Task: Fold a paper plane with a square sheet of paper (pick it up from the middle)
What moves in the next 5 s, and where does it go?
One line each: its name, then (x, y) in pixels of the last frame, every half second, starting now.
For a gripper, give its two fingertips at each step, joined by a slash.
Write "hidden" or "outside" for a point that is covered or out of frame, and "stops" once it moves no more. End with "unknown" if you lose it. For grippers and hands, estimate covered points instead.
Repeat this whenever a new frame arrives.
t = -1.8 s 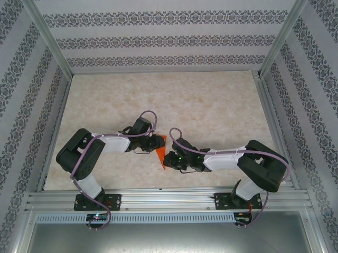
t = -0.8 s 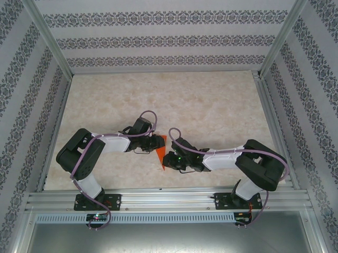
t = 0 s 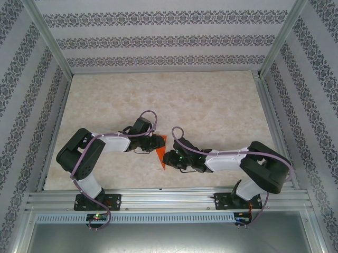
robot's right gripper: (164, 160)/(167, 162) (164, 163)/(164, 163) (165, 165)/(166, 166) (162, 160)/(163, 160) (158, 163)/(158, 163) (157, 163)/(157, 164) (163, 164)/(166, 165) (163, 166)/(163, 166) (164, 171)/(166, 171) (154, 160)/(155, 161) (155, 165)/(155, 165)

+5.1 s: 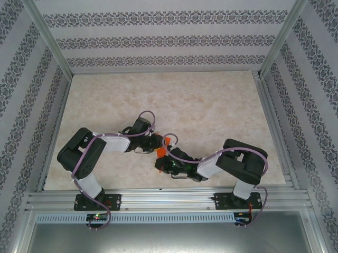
robot's left gripper: (161, 147)/(165, 145) (161, 147)/(165, 145) (160, 147)/(164, 144) (160, 147)/(163, 144) (155, 146)/(162, 142) (157, 148)/(164, 147) (159, 149)/(165, 147) (153, 142)/(159, 139) (143, 131)/(148, 128) (159, 142)/(164, 141) (158, 145)/(163, 144)
robot's right gripper: (155, 165)/(155, 165) (164, 170)/(165, 170) (161, 158)/(162, 159) (161, 158)/(162, 158) (165, 161)/(165, 161) (164, 161)/(164, 161) stops

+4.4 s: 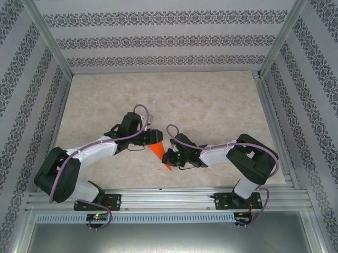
robot's left gripper: (159, 138)/(164, 137) (158, 145)/(163, 144) (158, 143)/(162, 142) (152, 138)/(156, 136) (144, 129)/(149, 126) (158, 146)/(162, 144) (157, 148)/(161, 146) (157, 147)/(160, 146) (157, 148)/(160, 146) (157, 147)/(160, 146) (145, 143)/(155, 139)
robot's right gripper: (163, 162)/(163, 162) (162, 161)/(162, 161) (163, 161)/(163, 161) (163, 161)/(163, 161) (163, 161)/(163, 161) (163, 161)/(163, 161) (160, 158)/(161, 158) (157, 156)/(158, 157) (164, 165)/(165, 165) (171, 166)/(174, 167) (172, 156)/(176, 157)

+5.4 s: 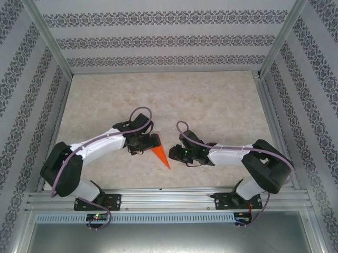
orange paper plane: (159, 149) (159, 149) (158, 151) (157, 152) (157, 152) (157, 152) (158, 151) (162, 143) (171, 130) stops
robot's left gripper: (141, 150)/(157, 145) (146, 150)/(159, 148) (142, 154)/(149, 152) (142, 155)/(148, 153) (142, 155)/(149, 153) (142, 154)/(149, 153) (142, 154)/(149, 152) (131, 147)/(140, 144) (122, 147)/(131, 143) stops
robot's right gripper: (170, 155)/(174, 157) (170, 155)/(174, 157) (164, 154)/(170, 155) (158, 152)/(165, 153) (156, 155)/(162, 155) (158, 159)/(163, 159) (160, 159)/(162, 158) (170, 147)/(170, 147) (174, 136)/(174, 136) (172, 139)/(176, 139) (170, 138)/(176, 138)

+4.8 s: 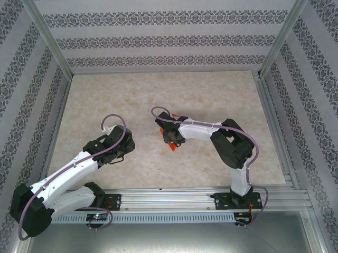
robot's left gripper: (121, 147)/(130, 143) (117, 145)/(129, 141) (101, 138)/(122, 134) (82, 131)/(101, 124) (89, 125)/(107, 121) (96, 121)/(114, 120) stops
robot's right gripper: (171, 139)/(176, 139) (168, 134)/(179, 134) (194, 119)/(214, 121) (231, 124)/(251, 128) (219, 120)/(238, 120) (219, 118)/(237, 118) (224, 114)/(242, 117) stops

